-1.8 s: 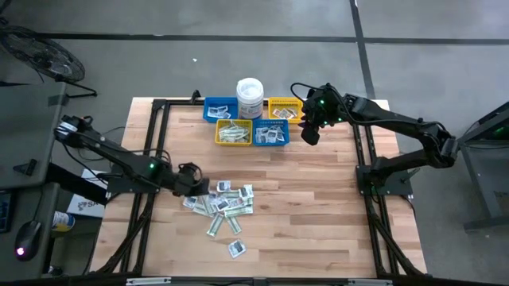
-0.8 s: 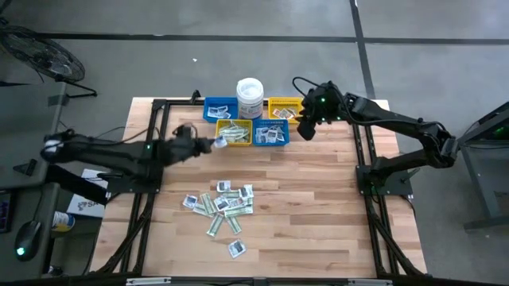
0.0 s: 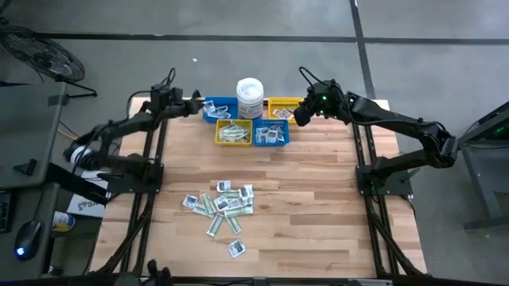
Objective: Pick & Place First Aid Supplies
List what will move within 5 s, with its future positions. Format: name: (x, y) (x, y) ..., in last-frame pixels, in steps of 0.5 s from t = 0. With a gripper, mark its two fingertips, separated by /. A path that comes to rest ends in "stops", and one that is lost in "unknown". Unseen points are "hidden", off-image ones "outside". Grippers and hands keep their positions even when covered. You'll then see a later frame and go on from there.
robot's left gripper: (204, 105)/(204, 105) (210, 103)/(210, 103) (210, 103)/(212, 104) (203, 110)/(207, 110) (181, 155)/(186, 157) (184, 180)/(190, 181) (182, 193)/(188, 194) (182, 194)/(187, 195) (185, 196)/(189, 197) (186, 199)/(191, 199) (187, 200)/(189, 200)
robot's right gripper: (298, 104)/(303, 101) (300, 102)/(305, 99) (300, 102)/(305, 99) (298, 113)/(302, 109) (294, 122)/(297, 118) (293, 125)/(296, 120) (293, 126)/(295, 121) (293, 127)/(295, 122) stops

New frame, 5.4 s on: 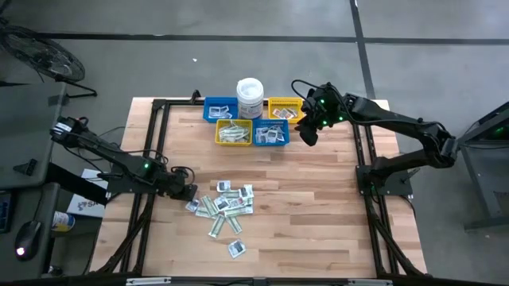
white square packet: (192, 205) (204, 184) (213, 162) (213, 136) (209, 115) (214, 104) (221, 106) (220, 110) stops
robot's left gripper: (189, 200)/(189, 200) (205, 184)/(205, 184) (209, 156)/(209, 156) (208, 130)/(208, 130) (206, 111)/(206, 111) (211, 100)/(211, 100) (217, 102)/(217, 102) (213, 107)/(213, 107) (210, 108)/(213, 108) (211, 113)/(216, 114) (211, 149)/(214, 153)
robot's right gripper: (294, 129)/(297, 125) (295, 128)/(297, 123) (295, 127)/(298, 122) (296, 118)/(299, 114) (297, 112)/(301, 108) (297, 111)/(302, 107) (298, 111)/(302, 107) (299, 112)/(303, 108) (297, 116)/(301, 112) (294, 122)/(297, 118) (294, 123)/(296, 118)

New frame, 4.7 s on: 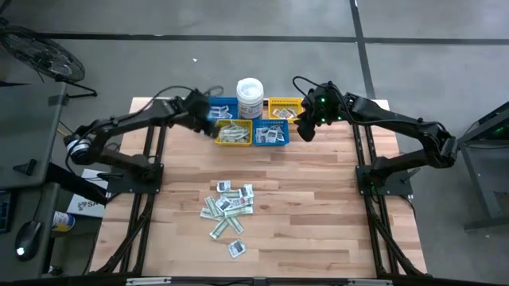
white packet with dark label: (224, 186) (224, 186) hidden hidden hidden hidden hidden hidden (254, 151) (256, 148) (256, 145)
robot's left gripper: (212, 127)/(216, 129) (213, 162)/(215, 166) (213, 184)/(213, 190) (216, 186)/(215, 195) (221, 183)/(220, 193) (220, 187)/(218, 193) (217, 185)/(217, 185) (224, 177)/(224, 177) (244, 155)/(244, 155) (250, 147)/(250, 147) (251, 144)/(251, 144)
robot's right gripper: (294, 123)/(296, 118) (294, 123)/(296, 118) (294, 123)/(296, 119) (294, 123)/(297, 119) (295, 124)/(297, 119) (295, 124)/(298, 119) (296, 124)/(298, 119) (296, 124)/(298, 119) (283, 134)/(285, 131) (267, 141)/(269, 139) (263, 142)/(266, 138)

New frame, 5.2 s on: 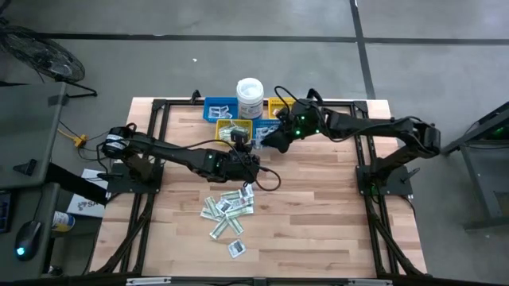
white packet with dark label: (256, 144) (257, 144) (257, 144) (258, 142) (264, 135) (277, 126) (274, 126) (271, 126) stops
robot's left gripper: (251, 144)/(251, 144) (251, 144)/(251, 144) (251, 144)/(251, 144) (252, 144)/(252, 145) (249, 137)/(250, 145) (223, 136)/(228, 143) (226, 151)/(230, 156) (219, 154)/(222, 159) (218, 164)/(220, 169) (207, 179)/(210, 183) (200, 188)/(203, 191)
robot's right gripper: (261, 143)/(264, 139) (258, 142)/(260, 139) (259, 141)/(259, 140) (259, 141)/(259, 141) (265, 132)/(265, 132) (281, 123)/(281, 123) (275, 126)/(275, 126) (276, 127)/(276, 127) (273, 129)/(276, 127) (280, 127)/(285, 124) (290, 131)/(295, 127)

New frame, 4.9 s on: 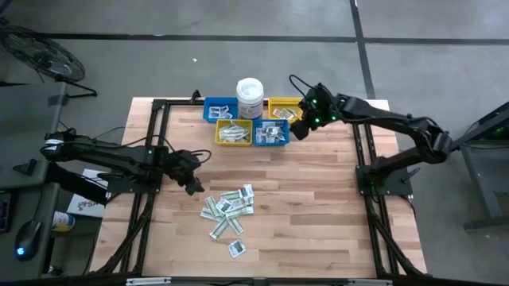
robot's left gripper: (201, 187)/(204, 190) (199, 194)/(203, 197) (200, 199)/(205, 202) stops
robot's right gripper: (289, 130)/(295, 126) (288, 136)/(294, 131) (287, 140)/(293, 136) (286, 143)/(292, 138) (286, 144)/(291, 139) (281, 152)/(286, 146) (249, 187)/(251, 180) (236, 195)/(236, 195) (222, 211)/(222, 211) (220, 214)/(220, 214) (218, 217)/(218, 217)

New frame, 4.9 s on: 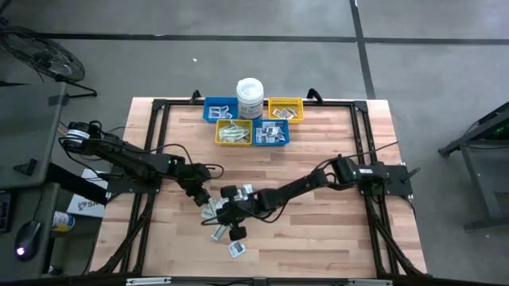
wrapped bandage strip: (214, 207) (214, 207) (214, 207) (214, 207) (214, 207) (214, 207) (214, 207) (214, 207) (214, 207) (215, 208) (218, 183)
robot's left gripper: (203, 200)/(206, 203) (203, 200)/(206, 203) (203, 200)/(206, 203) (203, 200)/(206, 203) (203, 203)/(206, 205) (207, 202)/(209, 205) (210, 200)/(212, 203) (209, 202)/(211, 204) (210, 204)/(210, 204) (211, 204)/(211, 204) (214, 185)/(214, 185)
robot's right gripper: (218, 216)/(218, 216) (218, 217)/(218, 217) (218, 215)/(218, 215) (219, 216)/(219, 216) (219, 212)/(219, 212) (217, 212)/(217, 212) (218, 213)/(218, 213) (218, 212)/(218, 212) (217, 212)/(217, 212) (221, 199)/(221, 196) (242, 168)/(243, 166)

